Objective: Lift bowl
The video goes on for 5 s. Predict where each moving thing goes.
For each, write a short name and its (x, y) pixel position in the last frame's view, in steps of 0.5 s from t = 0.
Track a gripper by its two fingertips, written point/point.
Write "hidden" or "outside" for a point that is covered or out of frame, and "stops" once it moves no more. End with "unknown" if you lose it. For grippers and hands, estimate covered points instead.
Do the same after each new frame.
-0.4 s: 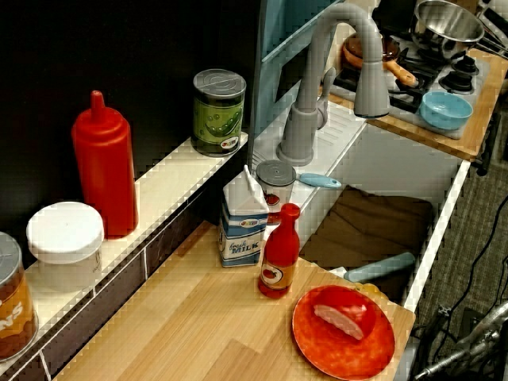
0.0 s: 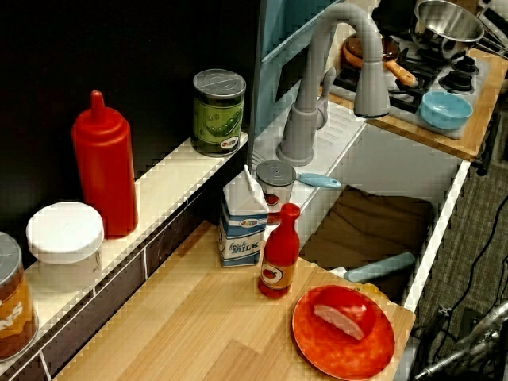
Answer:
light blue bowl: (445, 110) (445, 110) (445, 110) (445, 110) (445, 110) (445, 110) (445, 111) (444, 112) (442, 110) (441, 103) (440, 96)
black robot gripper: outside outside (464, 98)/(447, 86) (460, 101)/(445, 87) (453, 106)/(441, 89) (446, 111)/(438, 91) (440, 120)/(434, 96) (436, 133)/(431, 107) (436, 136)/(432, 112) (441, 125)/(438, 108) (447, 114)/(444, 103)

